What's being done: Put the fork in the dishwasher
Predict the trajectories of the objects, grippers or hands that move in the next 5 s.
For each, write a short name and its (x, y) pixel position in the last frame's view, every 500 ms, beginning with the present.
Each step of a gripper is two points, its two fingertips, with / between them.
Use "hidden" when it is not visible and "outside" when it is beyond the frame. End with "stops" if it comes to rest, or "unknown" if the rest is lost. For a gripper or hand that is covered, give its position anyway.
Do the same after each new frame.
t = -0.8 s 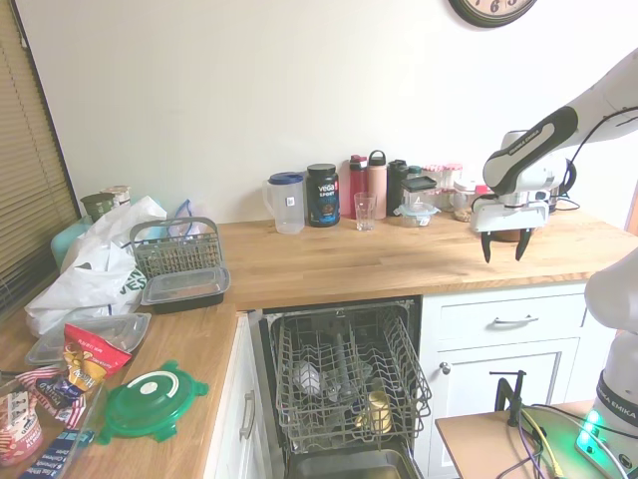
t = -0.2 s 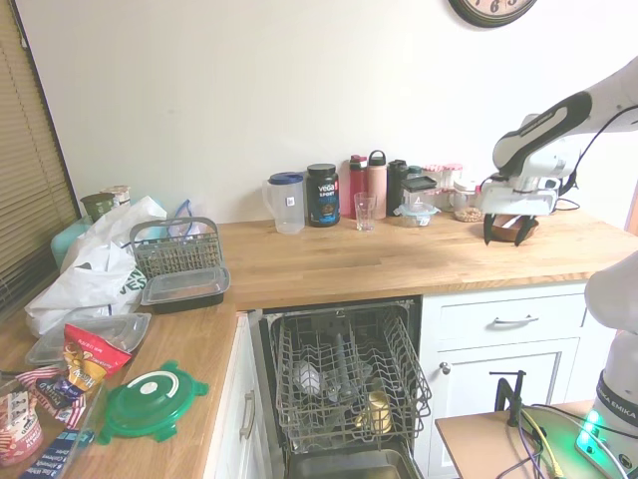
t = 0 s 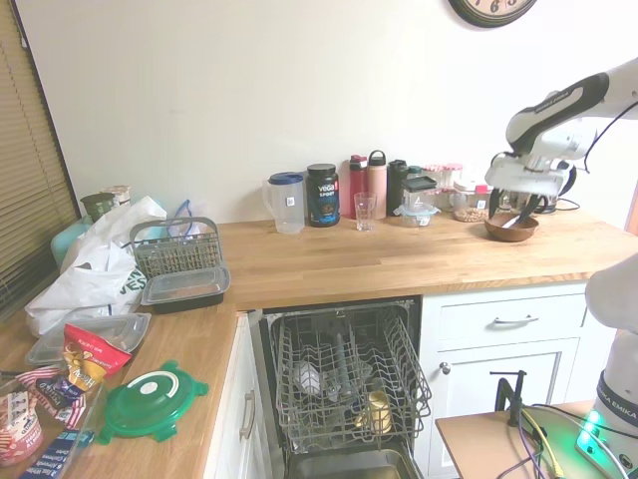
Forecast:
white-handled fork: (514, 220) (514, 220) (514, 220) (514, 220) (515, 220) (515, 217) (514, 214) (517, 199) (495, 220) (457, 300) (425, 329)
gripper: (519, 218)/(492, 213) (520, 206)/(495, 199) (528, 220)/(504, 213) (524, 222)/(501, 217) (518, 227)/(505, 225) (511, 227)/(508, 226) (510, 219)/(510, 219) (519, 194)/(518, 194) (489, 215)/(488, 215) (447, 294)/(446, 294) (416, 321)/(415, 321)

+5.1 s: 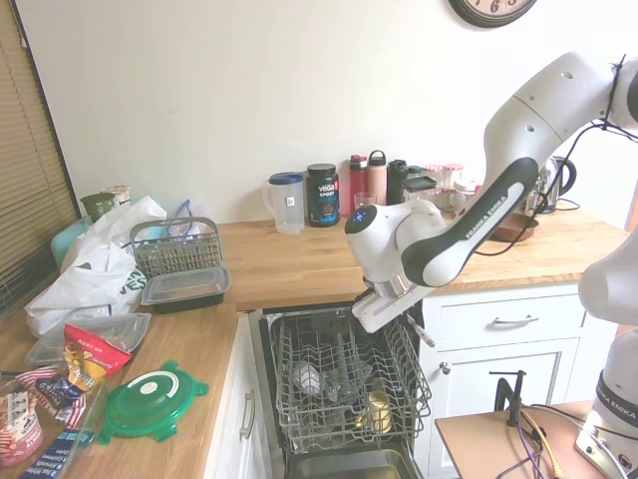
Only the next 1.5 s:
white-handled fork: (421, 332) (396, 359) (365, 389) (336, 417)
gripper: (416, 323)/(415, 324) (397, 350)/(396, 351) (339, 368)/(338, 368) (339, 357)/(331, 362)

